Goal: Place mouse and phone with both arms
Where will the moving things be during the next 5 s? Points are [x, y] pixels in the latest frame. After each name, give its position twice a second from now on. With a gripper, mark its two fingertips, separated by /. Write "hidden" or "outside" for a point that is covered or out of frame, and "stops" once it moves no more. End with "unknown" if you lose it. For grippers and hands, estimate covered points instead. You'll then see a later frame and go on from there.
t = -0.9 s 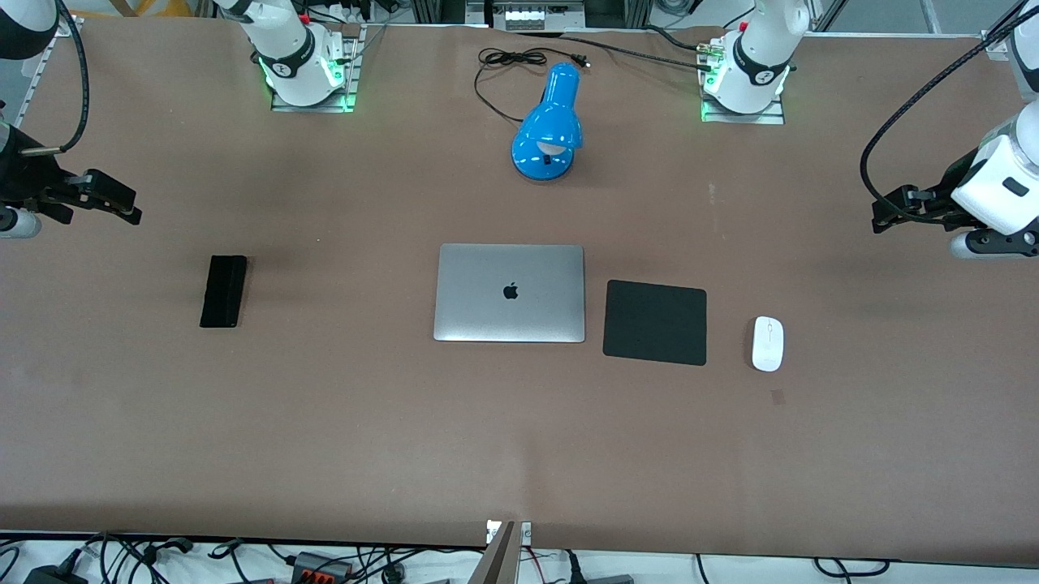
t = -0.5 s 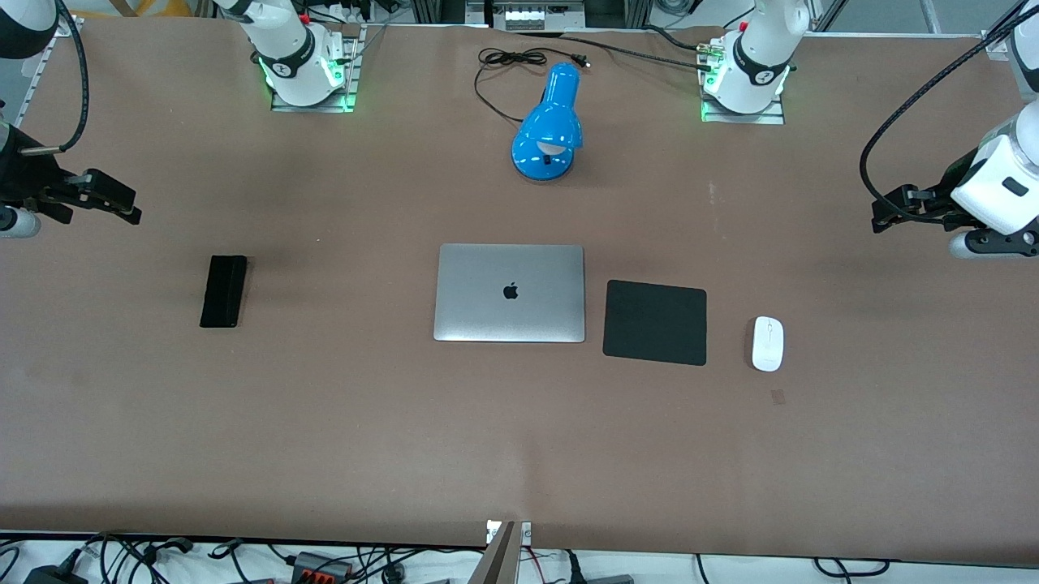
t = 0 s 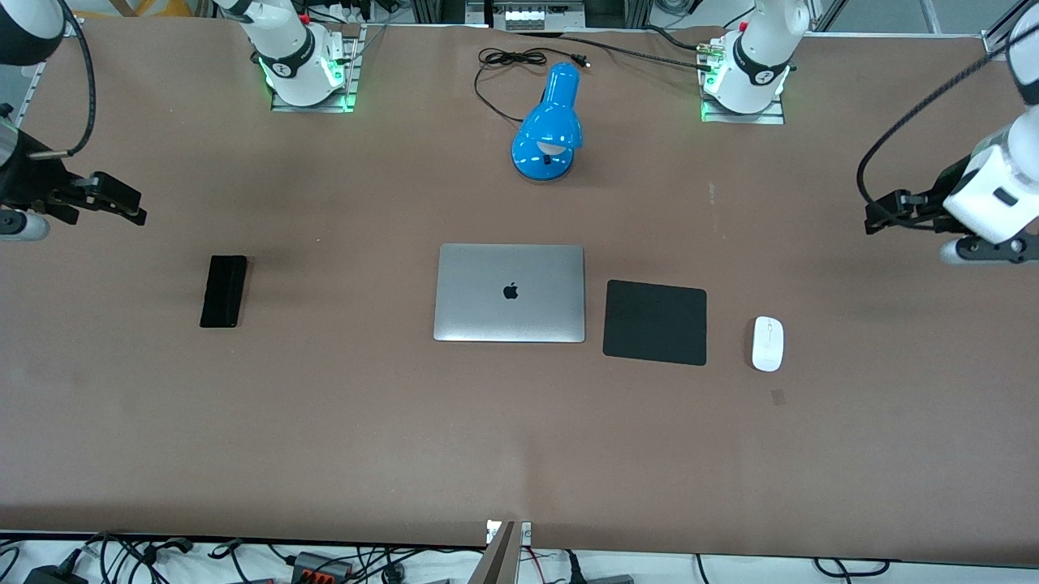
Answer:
black phone: [224, 290] [224, 290] [224, 290] [224, 290] [224, 290] [224, 290] [224, 290] [226, 290] [247, 291] [308, 291] [370, 289]
white computer mouse: [768, 344] [768, 344] [768, 344] [768, 344] [768, 344] [768, 344] [770, 344] [773, 344] [766, 338] [736, 320] [701, 309]
robot's left gripper: [868, 229]/[931, 228] [839, 295]/[893, 297] [772, 332]/[818, 338] [750, 335]/[793, 342] [742, 333]/[784, 341] [744, 334]/[786, 341] [753, 336]/[792, 342] [757, 338]/[790, 343] [757, 336]/[784, 340] [716, 311]/[744, 316] [685, 303]/[713, 308]
robot's right gripper: [76, 218]/[137, 218] [114, 246]/[171, 246] [173, 287]/[218, 289] [191, 297]/[233, 299] [196, 294]/[236, 296] [200, 297]/[240, 299] [205, 298]/[244, 299] [209, 298]/[241, 300] [221, 298]/[253, 298] [294, 299]/[328, 299] [355, 296]/[389, 294]

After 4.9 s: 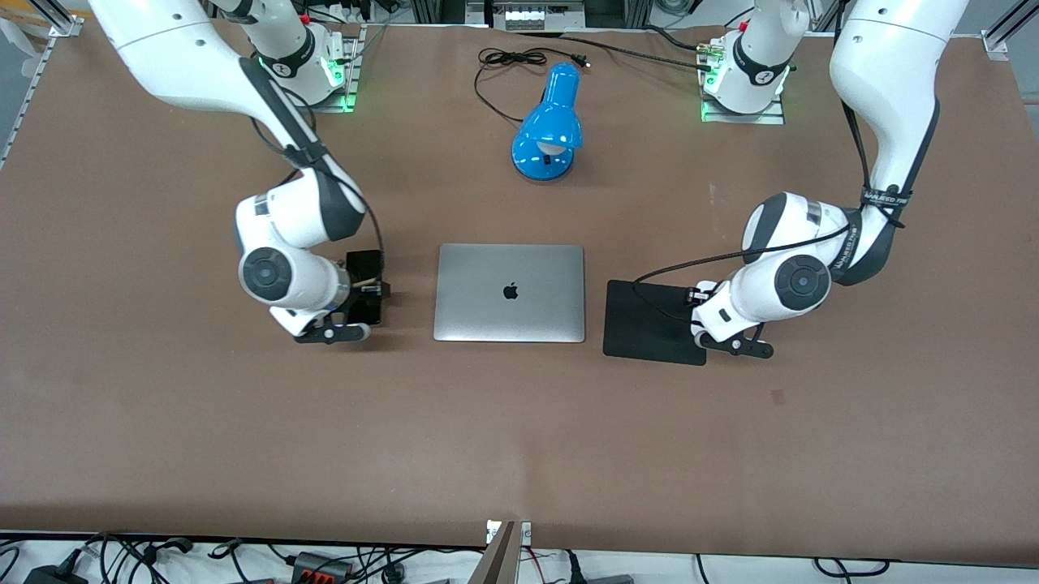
black phone: [364, 287] [393, 297] stops
white computer mouse: [708, 310] [676, 305] stops
robot's left gripper: [691, 304]/[719, 309] [660, 300]/[688, 304] [655, 298]/[696, 303] [684, 308]/[728, 310] [758, 303]/[808, 299] [882, 255]/[942, 239] [859, 240]/[920, 231] [851, 223]/[913, 215] [846, 227]/[908, 220] [837, 226]/[897, 221] [837, 225]/[897, 223]
robot's right gripper: [346, 296]/[381, 294] [376, 303]/[409, 302] [378, 305]/[411, 305] [365, 315]/[408, 314] [268, 310]/[320, 312] [147, 302]/[204, 309] [58, 290]/[123, 291] [53, 268]/[119, 268] [77, 235]/[140, 234] [73, 227]/[137, 226] [74, 222]/[138, 221]

